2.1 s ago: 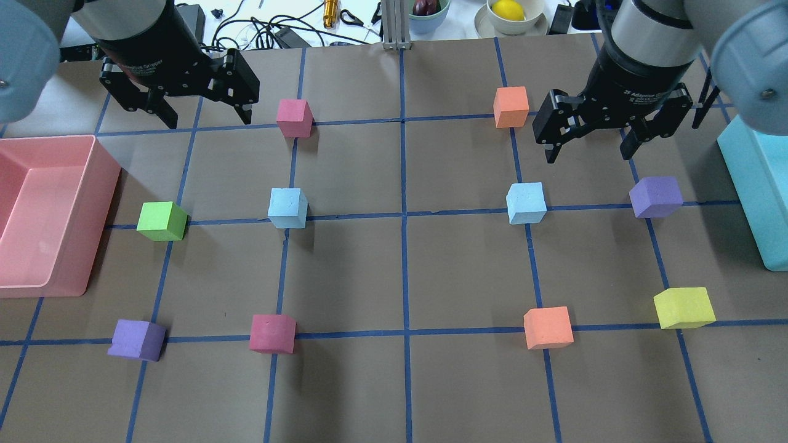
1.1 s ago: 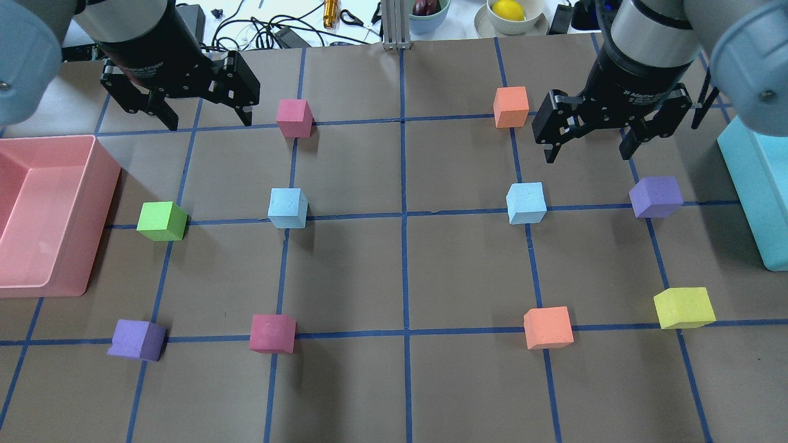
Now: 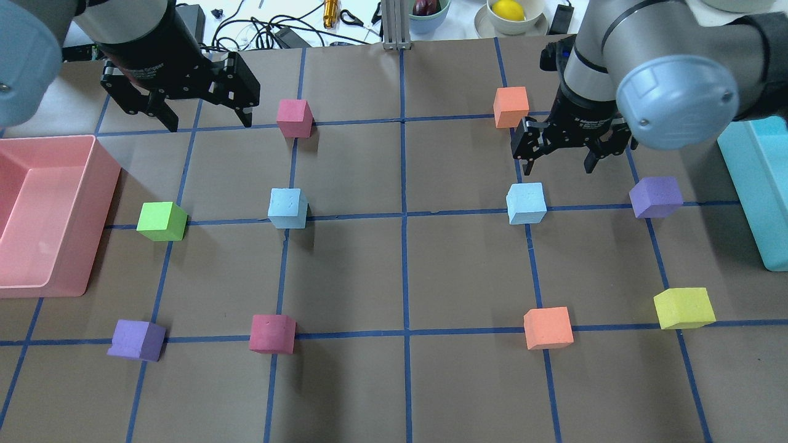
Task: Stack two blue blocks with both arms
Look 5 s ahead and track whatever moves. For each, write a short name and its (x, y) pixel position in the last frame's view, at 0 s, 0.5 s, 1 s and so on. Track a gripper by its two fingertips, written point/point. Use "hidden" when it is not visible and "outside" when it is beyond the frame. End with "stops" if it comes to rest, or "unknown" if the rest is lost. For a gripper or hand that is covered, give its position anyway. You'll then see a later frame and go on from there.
light blue block: (526, 203) (526, 203) (526, 203) (526, 202) (524, 201) (476, 216) (437, 260) (406, 296) (402, 292) stops
robot's right gripper: (530, 171)/(586, 169) (515, 189)/(564, 187) (508, 199)/(553, 197) (505, 201)/(548, 200) (515, 198)/(539, 197) (468, 212)/(495, 212) (407, 267)/(432, 268) (395, 294)/(420, 294) (391, 289)/(415, 289) (390, 286)/(416, 286) (381, 278)/(428, 278)

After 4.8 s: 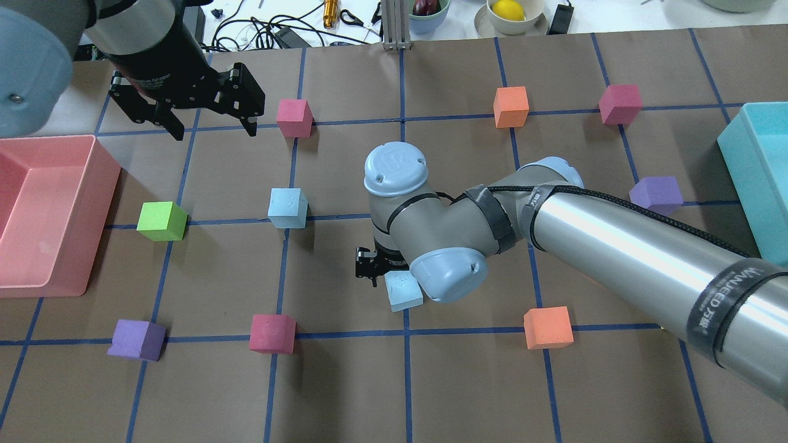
light blue block: (287, 208) (287, 208) (287, 208) (287, 208) (287, 208) (288, 207) (289, 204) (313, 200) (352, 211) (383, 254) (400, 273)
robot's left gripper: (185, 135)/(252, 131) (187, 137)/(253, 133) (218, 147)/(275, 144) (250, 168)/(297, 165) (265, 190)/(308, 189) (275, 204)/(307, 204) (280, 200)/(304, 200) (294, 191)/(318, 189) (340, 208)/(366, 203) (376, 256)/(403, 249) (385, 275)/(411, 266)
robot's right gripper: (380, 282)/(426, 281) (396, 252)/(443, 255) (477, 196)/(533, 198) (527, 168)/(590, 162) (544, 160)/(610, 157) (551, 163)/(617, 159) (567, 160)/(633, 155) (564, 165)/(631, 160) (568, 168)/(637, 163) stops

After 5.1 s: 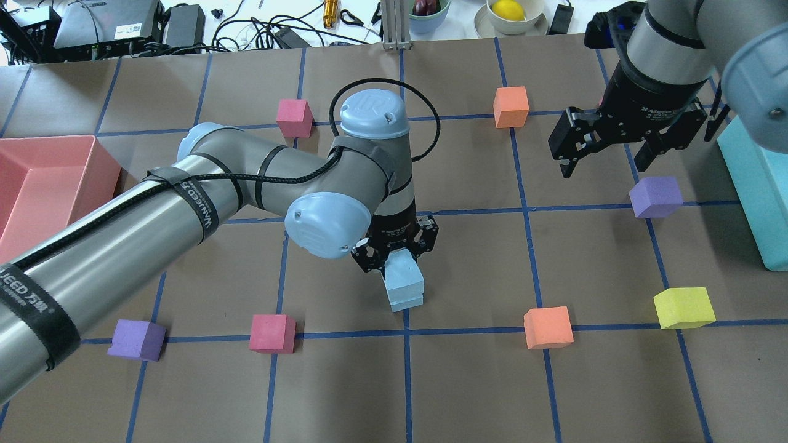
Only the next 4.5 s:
robot's left gripper: (386, 275)/(412, 266) (386, 274)/(412, 266) (386, 275)/(412, 268) (386, 277)/(412, 269) (378, 276)/(421, 264) (372, 248)/(422, 232) (308, 199)/(369, 185) (211, 154)/(279, 149) (183, 135)/(249, 127) (184, 132)/(249, 123)

